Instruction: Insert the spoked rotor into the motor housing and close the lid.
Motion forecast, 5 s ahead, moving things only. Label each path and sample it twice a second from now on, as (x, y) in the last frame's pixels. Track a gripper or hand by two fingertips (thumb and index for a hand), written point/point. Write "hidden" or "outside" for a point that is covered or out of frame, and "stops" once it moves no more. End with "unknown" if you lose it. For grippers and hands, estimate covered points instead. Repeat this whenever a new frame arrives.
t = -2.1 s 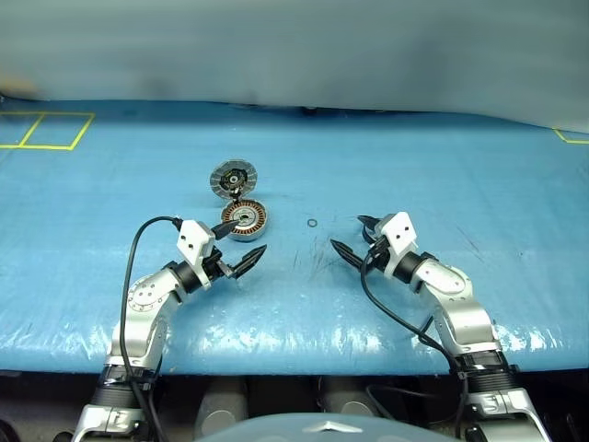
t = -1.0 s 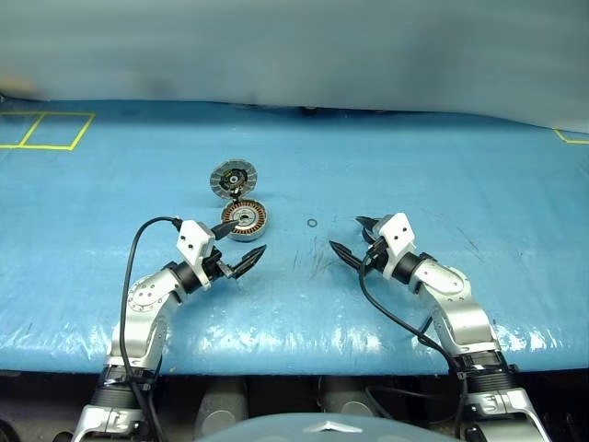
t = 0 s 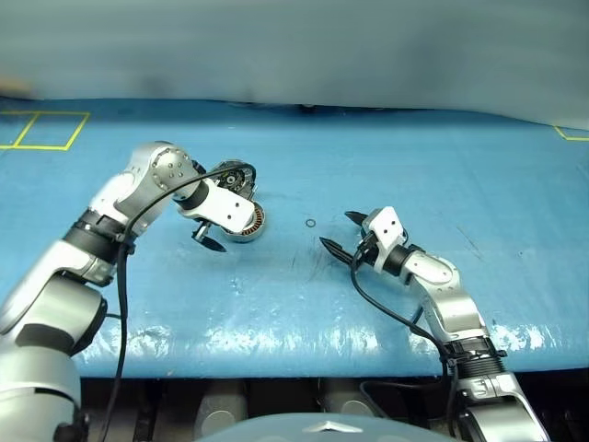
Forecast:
round motor housing with copper coils: (243, 221) (244, 220) (246, 219) (247, 219) (246, 220) (245, 223) (252, 238) (259, 253) (266, 267) (268, 274) (266, 274)
round silver motor lid: (232, 180) (234, 179) (236, 178) (236, 178) (235, 179) (236, 181) (245, 196) (255, 210) (264, 222) (273, 228) (272, 228)
left gripper: (250, 217)/(226, 251) (247, 213)/(223, 248) (245, 215)/(221, 250) (247, 213)/(223, 247) (251, 212)/(231, 244) (255, 213)/(237, 243) (261, 228)/(238, 262) (266, 244)/(238, 280) (269, 254)/(241, 294) (259, 246)/(247, 288) (235, 234)/(246, 271)
right gripper: (319, 238)/(344, 213) (320, 241)/(346, 218) (322, 245)/(349, 222) (323, 246)/(351, 224) (324, 247)/(352, 225) (325, 247)/(353, 226) (325, 247)/(353, 226) (324, 248)/(352, 226) (322, 248)/(349, 226) (311, 247)/(337, 225) (298, 245)/(325, 225)

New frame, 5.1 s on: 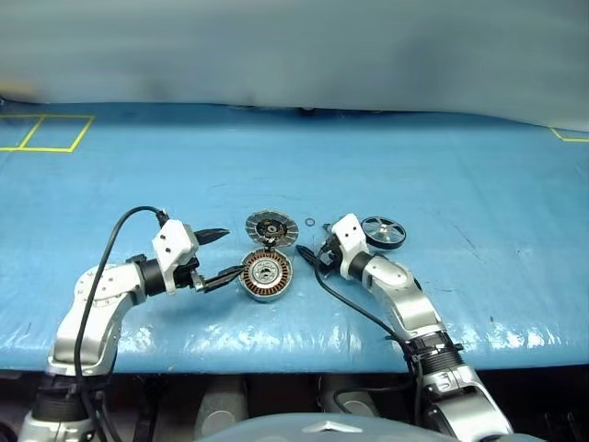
small dark ring washer: (310, 222) (307, 222) (305, 222) (305, 233) (298, 248) (276, 266) (261, 275) stops
left gripper: (230, 231)/(246, 267) (228, 232)/(248, 264) (229, 233)/(251, 263) (230, 239)/(252, 269) (234, 249)/(254, 281) (238, 259)/(256, 295) (238, 263)/(257, 297) stops
right gripper: (295, 245)/(323, 226) (294, 234)/(316, 221) (294, 225)/(310, 220) (300, 234)/(307, 229) (295, 249)/(299, 241) (274, 267)/(277, 255) (259, 276)/(261, 263) (259, 277)/(261, 264) (259, 277)/(261, 265) stops

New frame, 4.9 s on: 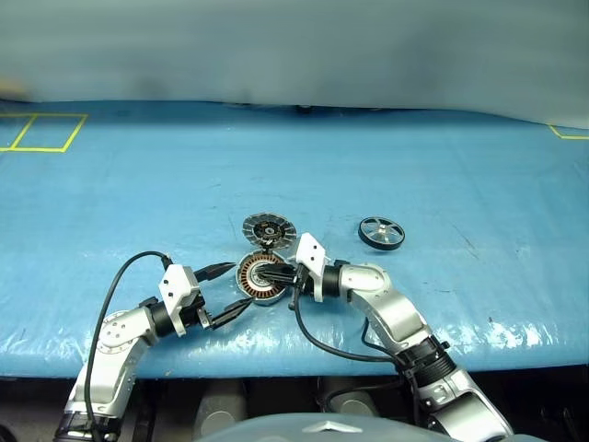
right gripper: (257, 273)/(256, 268) (264, 266)/(264, 261) (270, 258)/(271, 252) (328, 249)/(331, 241) (382, 237)/(392, 219) (389, 242)/(402, 227) (389, 249)/(400, 235) (388, 254)/(399, 241) (388, 253)/(398, 241) (386, 259)/(396, 246) (384, 254)/(389, 247)

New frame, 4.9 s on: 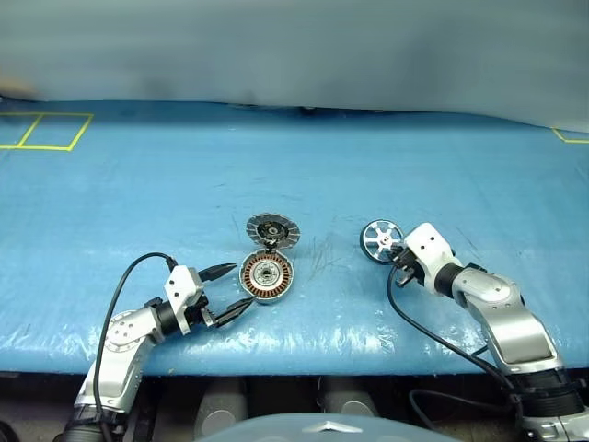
spoked rotor with black rim: (382, 242) (374, 246) (337, 254) (294, 269) (276, 266) (272, 266) (267, 262) (266, 265) (261, 273) stops
right gripper: (386, 254)/(391, 246) (379, 255)/(383, 250) (345, 264)/(348, 258) (305, 276)/(306, 269) (286, 271)/(288, 264) (283, 272)/(284, 264) (279, 268)/(281, 261) (277, 273)/(281, 264) (273, 272)/(276, 257) (270, 268)/(271, 263) (269, 274)/(271, 270)

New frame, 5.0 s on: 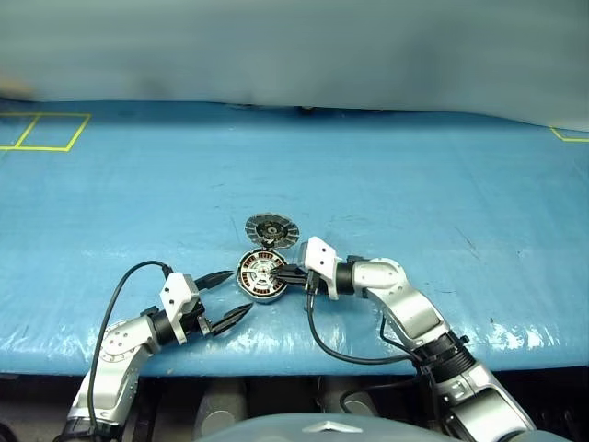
round silver motor lid: (272, 231) (269, 229) (265, 235) (261, 259) (260, 273) (260, 273) (260, 273) (260, 265) (260, 247) (261, 231) (266, 230)
right gripper: (269, 274)/(271, 270) (292, 240)/(293, 236) (283, 216)/(285, 213) (258, 253)/(259, 249) (256, 278)/(259, 269) (257, 279)/(264, 256) (260, 275)/(270, 241) (263, 271)/(274, 236) (268, 256)/(282, 225) (286, 231)/(302, 206) (295, 225)/(315, 204)
human hand: outside outside outside outside outside (327, 212)/(327, 195) (248, 286)/(230, 256) (261, 299)/(235, 265) (253, 269)/(238, 248) (253, 230)/(237, 222) (268, 223)/(243, 204)

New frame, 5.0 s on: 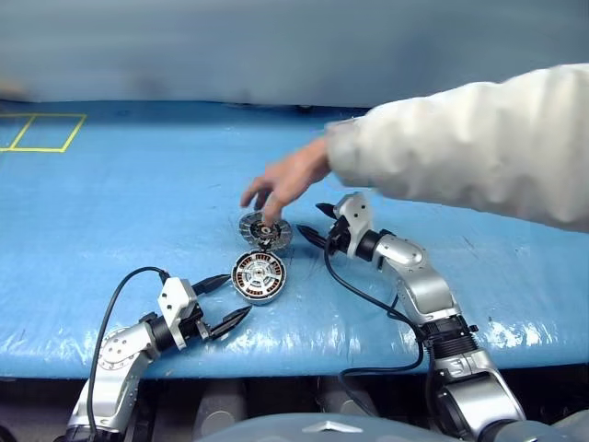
round silver motor lid: (266, 230) (266, 230) (266, 230) (261, 245) (258, 274) stops
right gripper: (295, 225)/(315, 204) (305, 220)/(311, 214) (275, 202)/(279, 196) (255, 236)/(258, 229) (251, 275)/(252, 267) (252, 264)/(257, 249) (246, 280)/(257, 243) (246, 285)/(257, 250) stops

